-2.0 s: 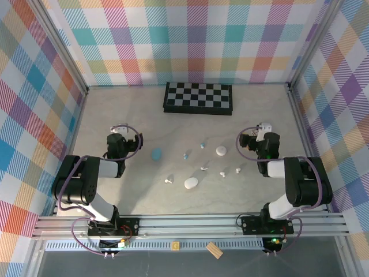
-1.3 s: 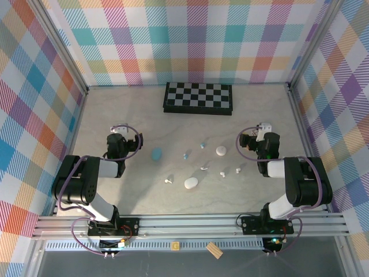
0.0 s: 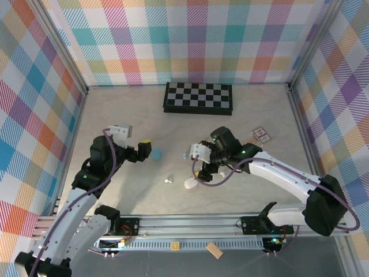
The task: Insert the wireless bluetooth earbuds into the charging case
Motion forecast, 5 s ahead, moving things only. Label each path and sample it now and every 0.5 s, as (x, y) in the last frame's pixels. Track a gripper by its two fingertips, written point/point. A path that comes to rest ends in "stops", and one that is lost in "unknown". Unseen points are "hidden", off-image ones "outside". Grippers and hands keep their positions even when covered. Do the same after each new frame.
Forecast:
white oval charging case: (191, 183) (191, 183) (190, 183) (188, 179) (189, 170) (192, 158) stops
robot's left gripper: (128, 136)/(148, 141) (127, 144)/(147, 148) (128, 144)/(148, 148) (127, 144)/(147, 148) (155, 146)/(170, 158) (180, 154)/(187, 173) (186, 154)/(190, 167) (188, 154)/(191, 165) (190, 154)/(192, 166) stops
robot's right gripper: (195, 174)/(197, 152) (196, 189)/(193, 170) (194, 188)/(192, 175) (193, 186)/(192, 179) (194, 166)/(194, 158) (195, 164)/(195, 156) (194, 166)/(194, 158) (193, 165)/(193, 157) (194, 166)/(193, 158) (194, 166)/(194, 156) (195, 165)/(195, 152)

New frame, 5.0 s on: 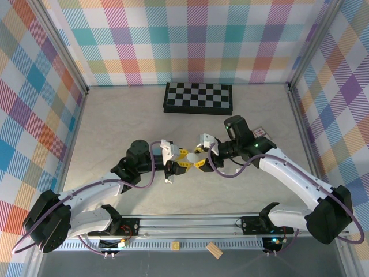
white oval charging case: (194, 158) (192, 149) (196, 141) (195, 141) (195, 140) (195, 140) (195, 140) (196, 140) (196, 137) stops
robot's left gripper: (190, 156)/(192, 164) (189, 147)/(191, 154) (195, 140)/(195, 147) (194, 140)/(194, 147) (194, 140)/(194, 147) (193, 140)/(194, 147) (194, 142)/(194, 148) (194, 141)/(194, 148) (195, 137)/(195, 150) (195, 136)/(196, 148) (196, 138)/(197, 148)
robot's right gripper: (195, 165)/(195, 152) (201, 160)/(201, 141) (199, 150)/(200, 134) (198, 147)/(200, 133) (198, 143)/(201, 130) (198, 137)/(202, 125) (199, 136)/(201, 125) (199, 135)/(199, 133) (199, 131)/(199, 129) stops

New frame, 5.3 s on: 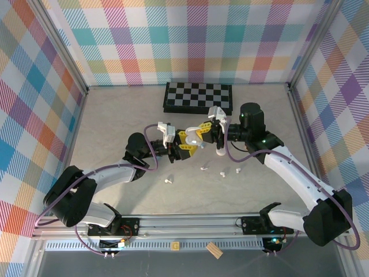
white oval charging case: (193, 137) (193, 138) (191, 137) (181, 132) (169, 128) (157, 123) (150, 121) (150, 121) (151, 122) (156, 125) (156, 127)
robot's left gripper: (196, 138)/(197, 147) (196, 139)/(197, 147) (195, 140)/(196, 147) (183, 134)/(185, 140) (174, 130)/(177, 136) (161, 125)/(164, 130) (152, 123)/(156, 128) (152, 123)/(156, 129) (154, 124)/(157, 130) (158, 127)/(162, 133) (159, 129)/(162, 135)
robot's right gripper: (196, 132)/(196, 131) (196, 134)/(197, 130) (201, 144)/(205, 127) (212, 137)/(225, 127) (209, 157)/(223, 155) (203, 168)/(213, 161) (201, 171)/(208, 163) (202, 164)/(209, 157) (222, 153)/(233, 153) (231, 157)/(241, 162) (232, 163)/(241, 169)

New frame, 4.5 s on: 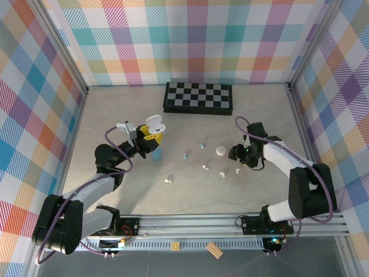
white oval charging case: (156, 125) (156, 127) (157, 128) (156, 127) (156, 127) (156, 126) (155, 127) (155, 127) (155, 127) (160, 129) (169, 133)
robot's right gripper: (231, 158)/(241, 162) (232, 163)/(241, 169) (233, 164)/(240, 169) (231, 163)/(238, 167) (231, 160)/(240, 162) (230, 164)/(239, 161) (232, 169)/(239, 165) (233, 169)/(239, 166) (235, 171)/(240, 168) (236, 170)/(239, 169) (226, 162)/(228, 161)

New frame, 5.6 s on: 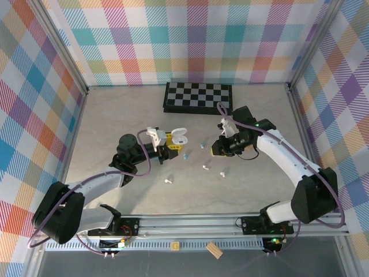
white oval charging case: (179, 137) (184, 140) (189, 143) (194, 145) (194, 144) (189, 140) (184, 135) stops
small white earbud: hidden hidden hidden (197, 147) (197, 146) (192, 143) (186, 138) stops
robot's left gripper: (180, 139)/(183, 145) (190, 142)/(192, 150) (193, 145)/(195, 152) (194, 146)/(195, 154) (195, 145)/(196, 152) (193, 142)/(195, 149) (185, 136)/(187, 144) stops
robot's right gripper: (212, 153)/(215, 154) (204, 148)/(206, 148) (199, 147)/(201, 147) (198, 147)/(200, 147) (197, 147)/(201, 147) (205, 145)/(211, 144) (220, 156)/(228, 158) (216, 165)/(224, 167) (216, 167)/(223, 169) (217, 171)/(223, 172) (216, 174)/(222, 176)

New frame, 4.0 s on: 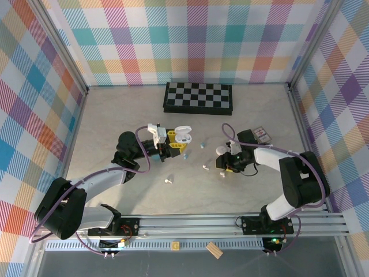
white oval charging case: (183, 135) (183, 135) (183, 135) (183, 135) (183, 134) (190, 136) (195, 132) (201, 129) stops
small white earbud: (223, 174) (222, 176) (221, 177) (220, 178) (221, 178) (218, 148) hidden hidden hidden hidden hidden
robot's left gripper: (185, 137)/(186, 144) (185, 137)/(186, 144) (185, 137)/(186, 144) (185, 137)/(186, 144) (184, 136)/(186, 143) (190, 137)/(193, 144) (198, 132)/(202, 138) (202, 130)/(205, 136) stops
robot's right gripper: (216, 167)/(223, 169) (217, 171)/(223, 172) (216, 174)/(222, 176) (217, 176)/(221, 178) (219, 175)/(222, 176) (216, 144)/(219, 145) (206, 130)/(208, 130) (200, 129)/(203, 129) (198, 129)/(201, 129) (195, 128)/(203, 128) (205, 124)/(215, 123)

